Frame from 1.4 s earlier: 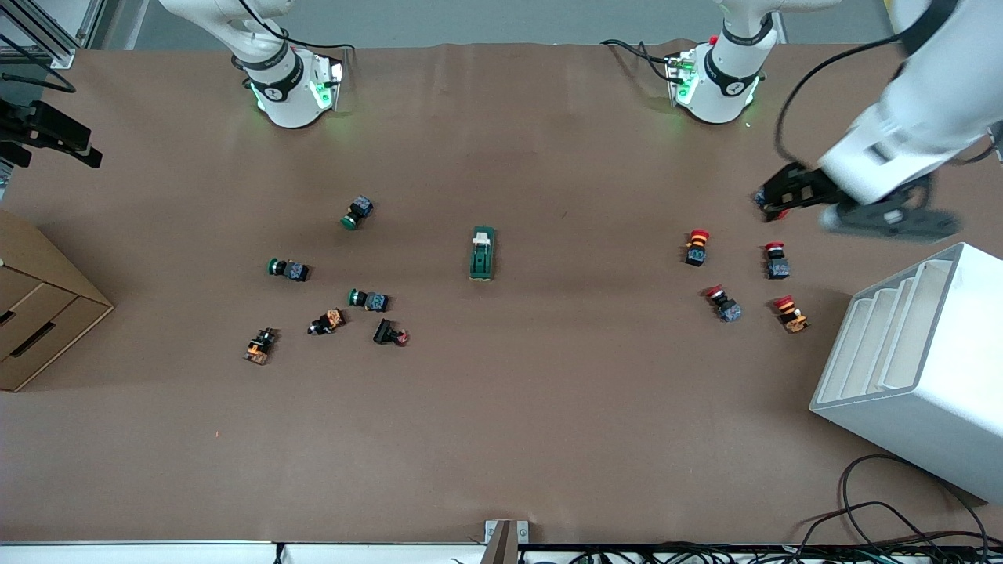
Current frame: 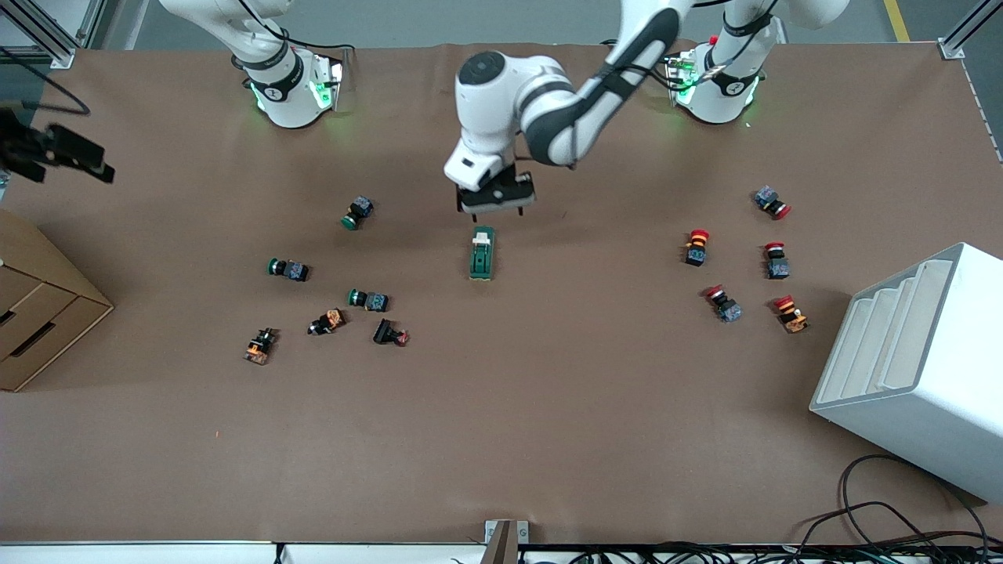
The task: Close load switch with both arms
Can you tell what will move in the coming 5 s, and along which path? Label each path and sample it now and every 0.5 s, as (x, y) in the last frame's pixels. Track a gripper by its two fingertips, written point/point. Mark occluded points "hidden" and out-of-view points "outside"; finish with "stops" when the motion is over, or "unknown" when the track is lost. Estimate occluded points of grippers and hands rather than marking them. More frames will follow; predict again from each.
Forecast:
white load switch lever: (481, 240) (481, 240) (481, 240) (481, 240) (481, 240) (481, 240) (481, 241) (481, 246) (481, 251) (481, 257) (480, 264)
robot's left gripper: (476, 220)/(518, 213) (463, 194)/(502, 190) (472, 197)/(508, 201) (475, 214)/(510, 220) stops
robot's right gripper: (46, 176)/(111, 177) (94, 273)/(152, 274) (184, 262)/(222, 293) (353, 259)/(372, 302) (443, 242)/(451, 281) (471, 227)/(476, 263) (483, 226)/(488, 260) (481, 234)/(487, 267) (479, 236)/(485, 269) (480, 237)/(485, 270) (476, 261)/(477, 295)

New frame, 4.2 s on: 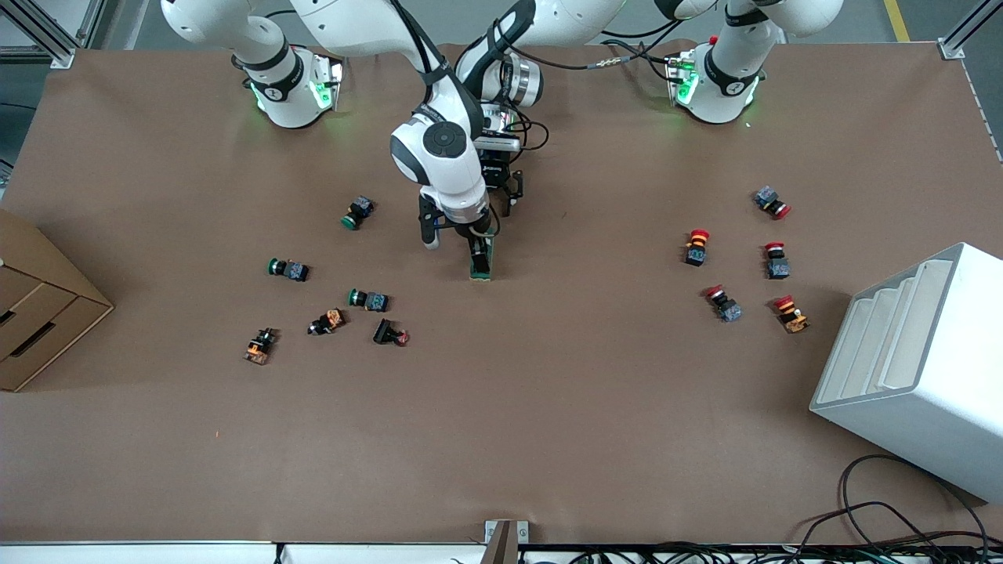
robot's left gripper: (470, 212)/(507, 216) (470, 212)/(507, 216) (470, 212)/(507, 215) (470, 209)/(507, 212) (470, 209)/(507, 212) (470, 209)/(507, 212) (470, 209)/(507, 212) (461, 213)/(499, 212) (457, 214)/(495, 208) (456, 212)/(497, 200) (495, 232)/(542, 210)
robot's right gripper: (480, 237)/(485, 270) (480, 240)/(484, 274) (476, 262)/(478, 297) (478, 270)/(480, 305) (477, 278)/(479, 313) (404, 311)/(418, 350) (250, 312)/(291, 337) (130, 284)/(183, 291) (67, 271)/(125, 276) (47, 256)/(108, 262) (52, 242)/(115, 246)

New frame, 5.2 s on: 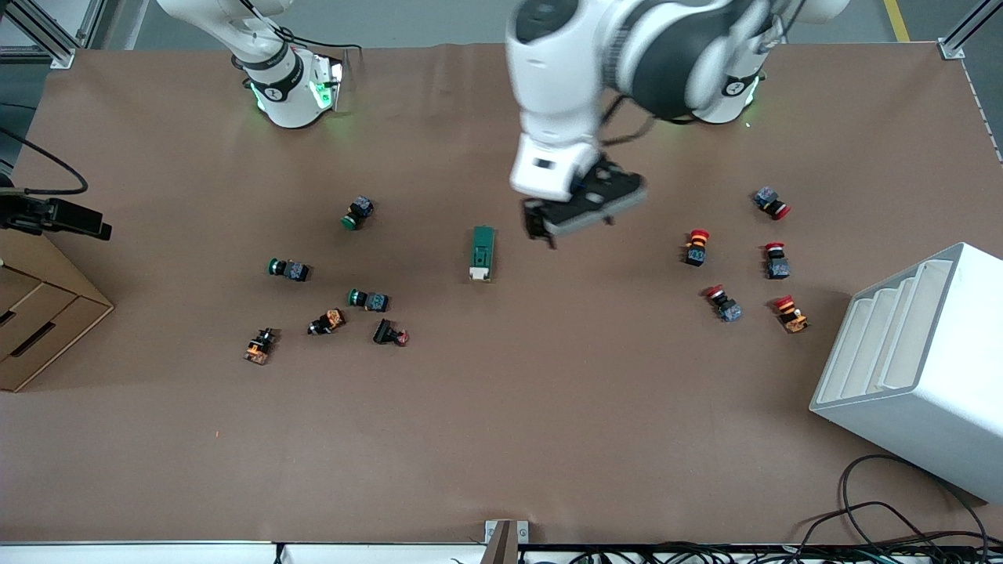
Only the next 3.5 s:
robot's left gripper: (552, 246)/(605, 224) (709, 247)/(777, 239) (851, 189)/(925, 186) (858, 178)/(931, 175) (853, 173)/(927, 172) (844, 173)/(916, 173) (829, 181)/(899, 183) (832, 180)/(902, 182)
robot's right gripper: (44, 229)/(107, 233) (58, 207)/(120, 209) (57, 169)/(121, 169) (51, 146)/(117, 145) (50, 151)/(115, 150) (48, 151)/(114, 150) (49, 151)/(115, 150) (33, 157)/(102, 156)

